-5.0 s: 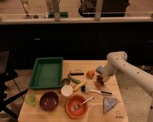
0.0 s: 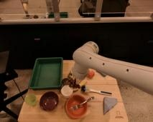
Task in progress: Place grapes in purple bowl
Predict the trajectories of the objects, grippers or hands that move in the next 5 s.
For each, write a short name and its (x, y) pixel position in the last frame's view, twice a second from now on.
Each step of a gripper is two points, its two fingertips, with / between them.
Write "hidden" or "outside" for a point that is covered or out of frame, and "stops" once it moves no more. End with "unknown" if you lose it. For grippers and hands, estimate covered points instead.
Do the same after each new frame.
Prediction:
dark red grape bunch: (74, 84) (70, 85) (67, 87) (63, 89) (59, 90) (55, 92) (52, 94) (48, 95) (44, 97) (41, 99) (37, 100)
robot's right gripper: (76, 82)/(75, 81) (70, 83)/(69, 83) (64, 85)/(63, 84) (58, 88)/(57, 87) (53, 91)/(52, 90) (50, 93)/(49, 92) (47, 95)/(46, 94) (45, 96)/(43, 96) (42, 97)/(41, 96) (41, 98)/(40, 97) (41, 98)/(40, 97)

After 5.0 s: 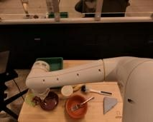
dark red grape bunch: (37, 100) (38, 101) (38, 101) (39, 101) (39, 101) (40, 101) (40, 102) (41, 102) (41, 102) stops
robot's right gripper: (41, 98)/(40, 97) (40, 98)/(39, 98) (41, 98)/(40, 98) (42, 98)/(41, 98) (42, 98)/(41, 98) (43, 98)/(42, 98) (43, 98)/(42, 98) (44, 99)/(43, 98) stops

